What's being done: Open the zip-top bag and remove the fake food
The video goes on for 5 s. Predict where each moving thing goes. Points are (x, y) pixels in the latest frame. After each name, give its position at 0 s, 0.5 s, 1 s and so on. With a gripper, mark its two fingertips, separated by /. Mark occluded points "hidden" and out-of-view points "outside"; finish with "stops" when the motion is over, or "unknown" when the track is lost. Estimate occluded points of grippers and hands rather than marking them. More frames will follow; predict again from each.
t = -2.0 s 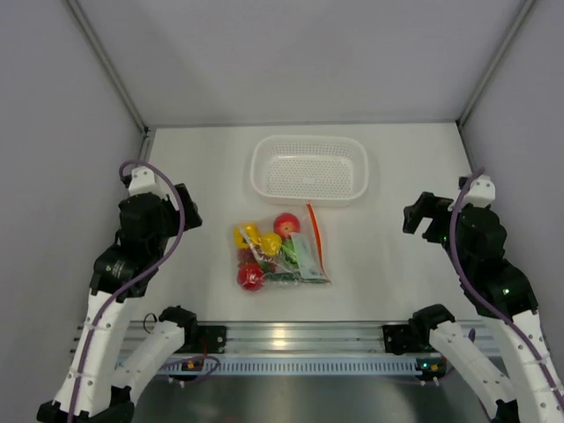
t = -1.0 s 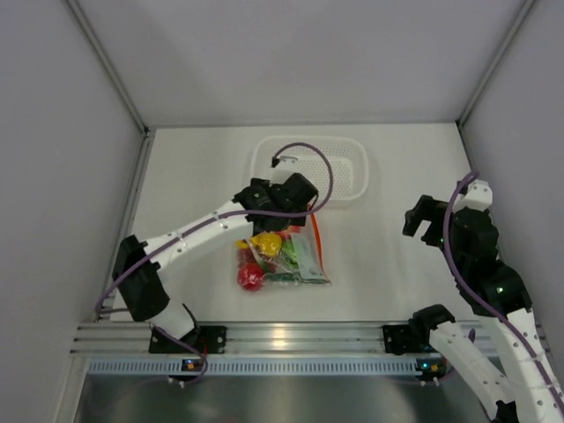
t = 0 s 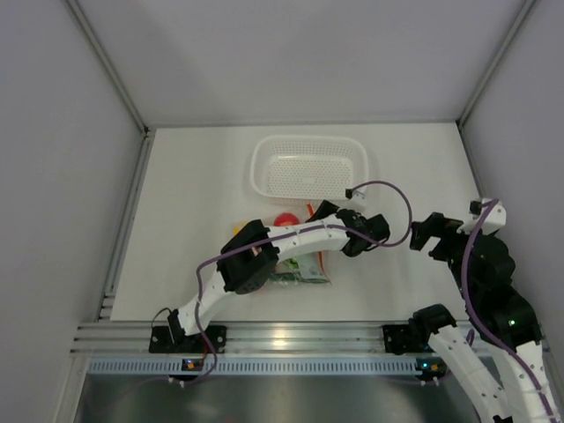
clear zip-top bag with orange zipper: (282, 248) (284, 249) (285, 248) (297, 234) (286, 242) (274, 247) (271, 247) (269, 250) (274, 256) (284, 260) (290, 263)
green toy watermelon: (290, 252) (291, 254) (289, 254) (301, 242) (294, 255) (280, 265) (279, 265) (281, 266) (289, 266) (299, 272) (304, 274)
pinkish-red toy apple: (286, 226) (285, 227) (285, 229) hidden hidden hidden hidden hidden hidden (269, 251) (272, 252)
dark red toy tomato: (250, 277) hidden (259, 275) (299, 262) (301, 270) (281, 282) (281, 280) (283, 285) (293, 289) (303, 292) (307, 294)
yellow toy bell pepper: (246, 235) (249, 234) hidden hidden hidden hidden hidden (262, 271) (261, 266) (271, 268) (274, 271)
yellow toy lemon: hidden (269, 246) hidden hidden hidden hidden hidden (267, 274) (270, 276) (281, 280) (284, 281)
toy green onion: (291, 278) (292, 278) (291, 275) (300, 254) (300, 263) (283, 275) (283, 273) (283, 275) (292, 275) (304, 278) (309, 280)
robot's left gripper: (305, 223)/(324, 232) (304, 233)/(308, 235) (305, 227)/(305, 227) (291, 196)/(291, 196) (271, 212)/(271, 212) (266, 217)/(266, 217) (263, 217)/(263, 217) (255, 220)/(258, 216) (241, 208)/(273, 193) (292, 203)/(312, 236) (319, 233)/(318, 266)
robot's right gripper: (414, 221)/(450, 228) (409, 222)/(444, 227) (406, 222)/(441, 226) (355, 236)/(374, 222) (318, 266)/(331, 242) (301, 281)/(314, 257) (289, 279)/(297, 268) (295, 264)/(295, 264) (305, 262)/(305, 261) (318, 265)/(318, 264) (321, 270)/(321, 269)

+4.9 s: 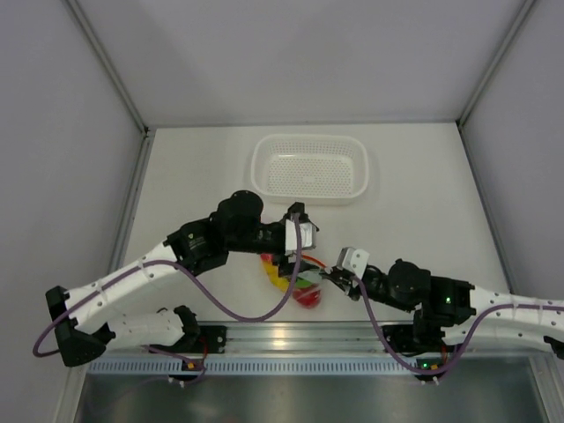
clear zip-top bag with orange zipper: (290, 263) (292, 265) (293, 264) (291, 266) (290, 272) (290, 273) (292, 274) (293, 275) (295, 274) (320, 263) (346, 257)
green toy watermelon: (304, 274) (306, 273) (309, 266) (311, 267) (309, 273) (308, 275) (308, 276) (308, 277) (313, 275) (333, 262) (360, 256)
pinkish-red toy apple: (271, 252) (272, 253) (270, 251) (268, 260) (268, 275) (268, 274) (268, 271) (269, 269) (272, 267) (295, 261) (323, 261)
dark red toy tomato: (307, 294) (311, 293) (316, 287) (324, 284) (329, 285) (327, 288) (325, 292) (323, 295) (327, 293) (351, 282) (381, 271)
yellow toy bell pepper: (274, 271) (277, 272) (279, 269) (283, 277) (285, 290) (285, 289) (281, 290) (279, 290) (283, 288) (307, 281) (337, 278)
yellow toy lemon: (284, 281) (287, 282) (288, 277) (297, 284) (300, 291) (299, 293) (297, 294) (296, 295) (300, 293) (324, 282) (355, 277)
toy green onion: (308, 280) (313, 278) (318, 269) (320, 267) (320, 272) (318, 275) (319, 278) (319, 279) (322, 277) (343, 264) (369, 251)
robot's left gripper: (318, 231)/(318, 267) (316, 250)/(315, 261) (317, 249)/(317, 249) (315, 246)/(315, 246) (313, 250)/(313, 250) (313, 241)/(313, 259) (337, 245)/(335, 257) (335, 248)/(333, 260) (332, 250)/(332, 251) (311, 235)/(311, 236) (297, 240)/(297, 241)
robot's right gripper: (320, 270)/(321, 269) (323, 266)/(324, 266) (324, 268)/(329, 257) (328, 254)/(332, 247) (326, 249)/(328, 245) (324, 251)/(325, 250) (324, 254)/(325, 254) (326, 253)/(327, 252) (330, 250)/(331, 250) (357, 236)/(358, 235) (389, 227)/(389, 227)

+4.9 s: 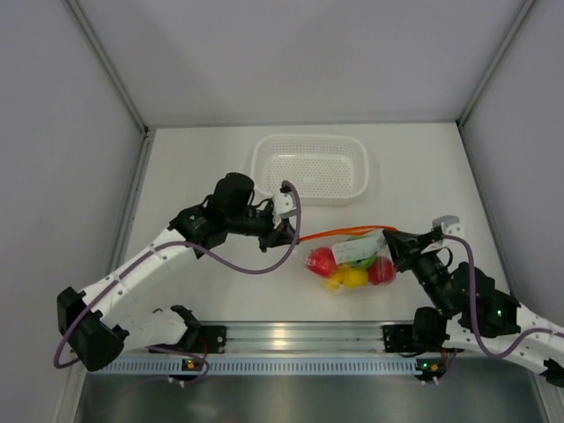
clear zip-top bag with orange zipper: (345, 257) (350, 256) (350, 257) (346, 259) (344, 258) (314, 245) (271, 244) (260, 244) stops
green toy watermelon: (360, 256) (365, 256) (362, 257) (357, 259) (354, 258) (324, 242) (278, 239) (264, 235) (266, 235) (269, 235) (271, 234)
pinkish-red toy apple: (323, 261) (327, 261) (326, 260) (321, 260) (320, 260) (294, 257) (261, 266) (259, 268) (266, 268) stops
dark red toy tomato: (381, 271) (385, 271) (384, 275) (381, 278) (379, 278) (341, 250) hidden hidden hidden hidden hidden
yellow toy bell pepper: (337, 278) (340, 278) (339, 278) (335, 278) (333, 277) hidden (233, 276) (238, 280) (243, 280) stops
yellow toy lemon: (354, 277) (359, 277) (357, 278) (352, 279) (349, 279) (321, 263) (281, 262) (273, 260) hidden hidden hidden
toy green onion: (368, 251) (373, 251) (373, 252) (369, 253) (367, 253) (338, 236) (281, 224) (264, 216) (266, 214) (269, 215) (271, 216)
purple toy grapes: hidden hidden hidden hidden hidden (308, 237) (262, 238) (247, 249) (248, 256) stops
robot's left gripper: (298, 239)/(298, 240) (294, 241)/(294, 241) (301, 229)/(305, 250) (319, 213)/(323, 236) (328, 230)/(329, 233) (308, 218)/(308, 218) (249, 207)/(249, 207) (248, 223)/(248, 223) (257, 224)/(257, 224) (259, 224)/(259, 224) (263, 225)/(263, 225)
robot's right gripper: (386, 228)/(387, 228) (394, 227)/(395, 227) (385, 231)/(386, 230) (379, 233)/(379, 233) (372, 235)/(373, 234) (357, 236)/(369, 228) (332, 230)/(358, 221) (296, 241)/(321, 234) (274, 235)/(295, 234) (275, 232)/(293, 232) (288, 240)/(299, 241)

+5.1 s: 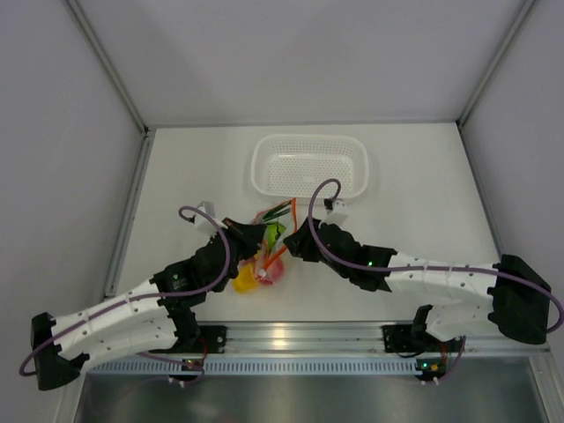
clear zip-top bag with orange zipper: (264, 246) (263, 244) (275, 246) (278, 246) (282, 247) (282, 248) (278, 248) stops
green toy watermelon: (272, 234) (269, 234) (275, 235) (280, 237) (285, 239) (286, 240) (282, 239) (281, 238) (281, 238) (289, 224) (324, 173)
pinkish-red toy apple: (270, 270) (268, 269) (272, 267) (277, 268) stops
yellow toy bell pepper: (245, 279) (243, 278) (253, 280) (256, 280) stops
robot's left gripper: (264, 225)/(264, 225) (263, 226)/(263, 226) (250, 221)/(250, 221) (262, 220)/(262, 220) (267, 222)/(267, 222) (267, 222)/(267, 222) (264, 225)/(264, 225) (263, 226)/(263, 226) (259, 224)/(259, 224) stops
robot's right gripper: (285, 239)/(295, 241) (284, 236)/(284, 237) (312, 235)/(313, 235) (335, 240)/(338, 240) (301, 228)/(310, 224) (287, 219)/(295, 216) (280, 219)/(287, 218) (280, 219)/(281, 219) (280, 222)/(280, 222) (284, 209)/(285, 208) (332, 145)/(333, 145)

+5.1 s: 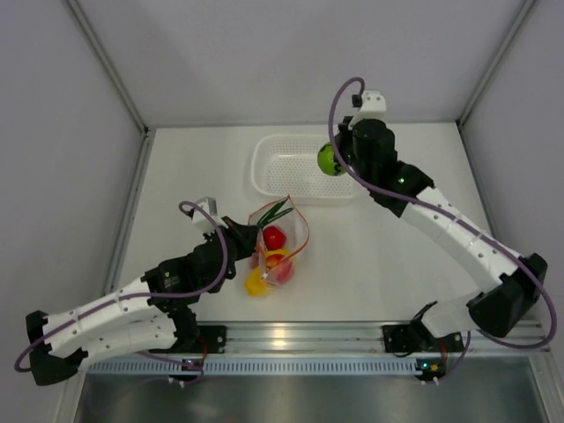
clear zip-top bag with orange zipper: (277, 245) (277, 245) (277, 245) (278, 248) (278, 253) (275, 260) (273, 263) (274, 263) (278, 264) (283, 266) (285, 266)
green toy watermelon: (333, 160) (327, 172) (318, 171) (315, 168) (314, 167) (313, 167) (312, 166) (313, 168) stops
pinkish-red toy apple: (279, 270) (280, 270) (280, 270) (281, 272) (282, 276) (280, 282) (275, 286) (278, 283) (284, 283) (291, 283) (292, 277)
purple toy grapes: (257, 259) (258, 259) (258, 259) (259, 261) (259, 262) (259, 263) (257, 262) (260, 262) (263, 264) stops
robot's left gripper: (256, 227)/(256, 227) (258, 228)/(258, 228) (259, 229)/(259, 229) (260, 228)/(260, 228) (264, 231)/(264, 231) (261, 231)/(261, 231) (259, 233)/(259, 233) (258, 237)/(258, 237) (262, 240)/(262, 240) (265, 240)/(265, 240) (268, 240)/(268, 240)
robot's right gripper: (336, 138)/(337, 138) (328, 157)/(329, 157) (319, 151)/(331, 151) (289, 190)/(295, 187) (270, 240)/(276, 235) (269, 271)/(276, 264) (263, 285)/(276, 266) (263, 286)/(283, 263) (270, 290)/(296, 273) (278, 290)/(303, 277) (279, 274)/(306, 261)

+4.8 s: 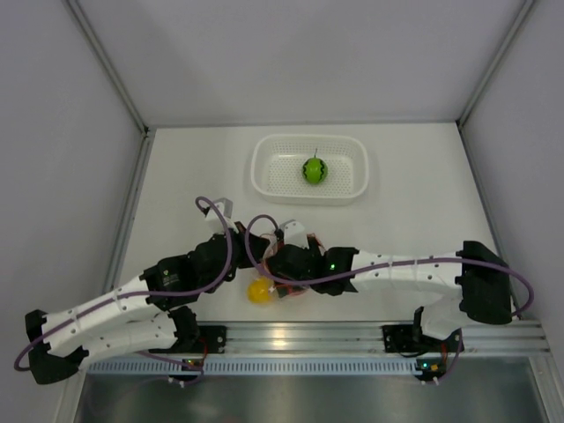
clear zip-top bag with orange zipper: (284, 265) (287, 266) (287, 267) (288, 264) (283, 258) (283, 258) (281, 260) (280, 260) (279, 260) stops
green toy watermelon: (315, 171) (315, 171) (315, 171) (315, 171) (315, 171) (314, 171) (311, 171) (291, 172) (273, 174) (277, 181) (282, 185)
pinkish-red toy apple: (292, 279) (292, 273) (299, 266) (308, 236) hidden (348, 176) (337, 168) hidden hidden (344, 186) (344, 185)
dark red toy tomato: hidden hidden hidden (297, 256) (294, 253) (287, 250) (279, 251) stops
yellow toy bell pepper: (260, 291) (267, 294) (267, 295) (268, 295) (271, 296) (269, 295) (258, 295) (257, 294) (256, 292) (256, 293) (260, 293)
yellow toy lemon: hidden (293, 282) (297, 281) (296, 278) (293, 275) (289, 273) (283, 273) stops
toy green onion: hidden hidden hidden (287, 238) (284, 231) (282, 230) (278, 233) (278, 232) (277, 231) (272, 229) (269, 230)
purple toy grapes: (267, 265) hidden hidden (279, 259) (273, 258) (269, 259) (261, 262) stops
robot's left gripper: (267, 240)/(267, 240) (268, 239)/(268, 239) (270, 242)/(270, 242) (267, 240)/(267, 240) (254, 238)/(254, 238) (256, 235)/(256, 235) (257, 237)/(257, 237) (261, 237)/(261, 237) (256, 232)/(256, 232) stops
robot's right gripper: (279, 282)/(305, 269) (282, 270)/(309, 255) (279, 273)/(301, 250) (283, 251)/(305, 225) (339, 168)/(372, 162) (334, 174)/(361, 169) (326, 160)/(355, 154) (333, 162)/(354, 159) (293, 213)/(305, 210) (275, 234)/(288, 231) (272, 225)/(290, 226)

